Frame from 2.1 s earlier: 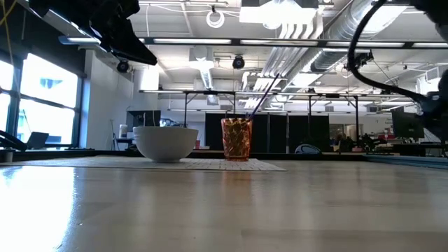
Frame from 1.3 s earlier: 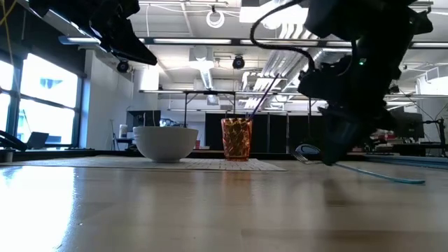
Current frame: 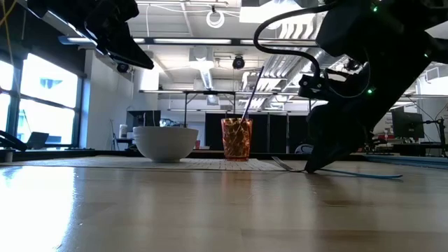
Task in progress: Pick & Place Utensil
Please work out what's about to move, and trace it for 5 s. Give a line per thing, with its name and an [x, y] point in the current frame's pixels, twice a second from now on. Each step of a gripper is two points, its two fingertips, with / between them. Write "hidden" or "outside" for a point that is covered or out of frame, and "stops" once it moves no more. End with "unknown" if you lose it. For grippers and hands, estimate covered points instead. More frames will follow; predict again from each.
blue-handled fork: [336, 172] [334, 172] [319, 153] [277, 106] [229, 73] [199, 90] [182, 120] [180, 118] [176, 116] [174, 122] [176, 127]
robot's left gripper: [152, 66]/[151, 64] [152, 66]/[151, 64] [152, 66]/[151, 64] [144, 70]/[143, 67] [140, 54]/[138, 50] [136, 46]/[133, 41] [132, 43]/[129, 38] stops
robot's right gripper: [308, 179]/[310, 177] [306, 180]/[308, 179] [298, 156]/[298, 156] [254, 107]/[254, 107] [206, 57]/[206, 57] [168, 85]/[168, 85] [169, 117]/[170, 117] [166, 114]/[167, 114] [164, 111]/[164, 111] [161, 116]/[162, 116] [162, 120]/[163, 121]

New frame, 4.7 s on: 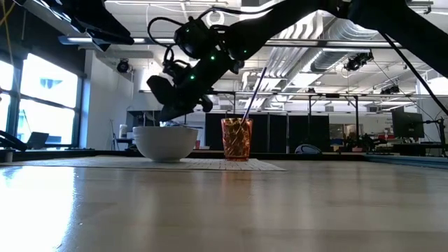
blue-handled fork: [174, 124] [178, 129] [182, 134] stops
robot's left gripper: [133, 42]/[130, 36] [133, 42]/[130, 36] [131, 44]/[128, 38] [129, 47]/[126, 41] [134, 49]/[132, 42] [108, 29]/[99, 16] [15, 46]/outside outside outside outside outside
robot's right gripper: [160, 119]/[160, 119] [162, 120]/[163, 120] [161, 112]/[164, 112] [181, 106]/[181, 106] [197, 131]/[197, 131] [215, 136]/[215, 136] [242, 114]/[242, 114] [236, 84]/[236, 84] [229, 85]/[229, 85] [204, 78]/[204, 78] [194, 77]/[194, 77]

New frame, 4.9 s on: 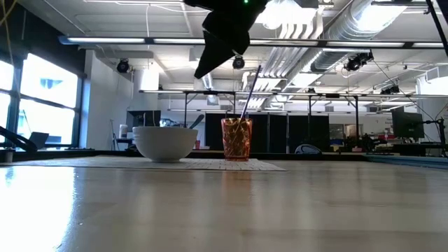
robot's right gripper: [196, 76]/[196, 76] [192, 78]/[192, 78] [191, 77]/[191, 77] [191, 77]/[191, 77] [191, 77]/[191, 77] [190, 77]/[191, 77] [190, 77]/[191, 77] [192, 79]/[192, 79] [193, 83]/[193, 83] [192, 82]/[192, 82] [207, 89]/[207, 89]

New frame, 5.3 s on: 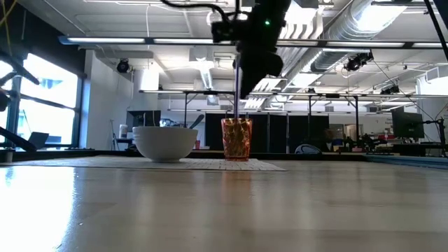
blue-handled fork: [182, 134] [182, 134] [182, 134] [182, 134] [182, 134] [182, 134] [182, 134] [182, 134] [182, 134] [174, 133] [168, 132]
green-handled gold spoon: hidden [15, 175] [56, 150] [125, 94] [155, 105] [160, 115] [160, 122] [160, 122] [156, 126] [161, 127] [160, 128]
robot's left gripper: outside [20, 167]/[19, 168] [76, 143]/[76, 144] [138, 83]/[138, 83] [162, 102]/[162, 102] [161, 120]/[162, 120] [167, 120]/[167, 120] [167, 120]/[167, 120] [163, 122]/[163, 122] [167, 126]/[167, 126] [167, 126]/[167, 125]
robot's right gripper: [240, 98]/[240, 98] [282, 90]/[282, 90] [303, 80]/[303, 80] [315, 79]/[315, 79] [310, 96]/[310, 96] [302, 99]/[302, 99] stops

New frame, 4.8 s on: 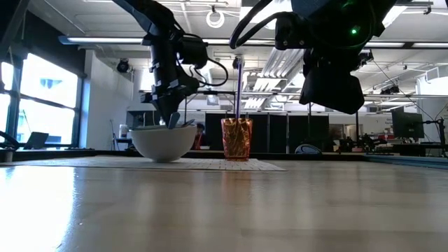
green-handled gold spoon: [161, 127] [160, 128] [155, 135] [153, 132] stops
robot's left gripper: [167, 126]/[167, 125] [166, 125]/[167, 125] [166, 126]/[170, 124] [171, 110]/[175, 108] [174, 73]/[177, 70] [130, 75]/[131, 71] [114, 53]/[114, 47] [118, 53]/[117, 46] [125, 64]/[124, 58] [126, 62]/[126, 56] [127, 56]/[127, 50]
robot's right gripper: [303, 102]/[303, 102] [303, 102]/[303, 102] [303, 102]/[303, 102] [307, 106]/[307, 106] [304, 146]/[304, 146] [245, 129]/[245, 129] [211, 58]/[211, 58] [202, 46]/[202, 46] [237, 45]/[237, 45] [304, 37]/[304, 37] [331, 50]/[330, 50]

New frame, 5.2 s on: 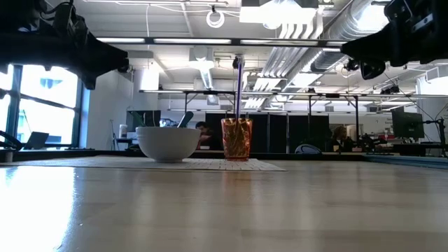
robot's left gripper: [128, 60]/[128, 54] [128, 60]/[128, 55] [128, 58]/[127, 52] [125, 45]/[122, 39] [121, 58]/[117, 54] [120, 72]/[118, 71] [116, 77]/[115, 76] stops
robot's right gripper: [340, 46]/[340, 46] [362, 39]/[361, 40] [368, 50]/[367, 50] stops

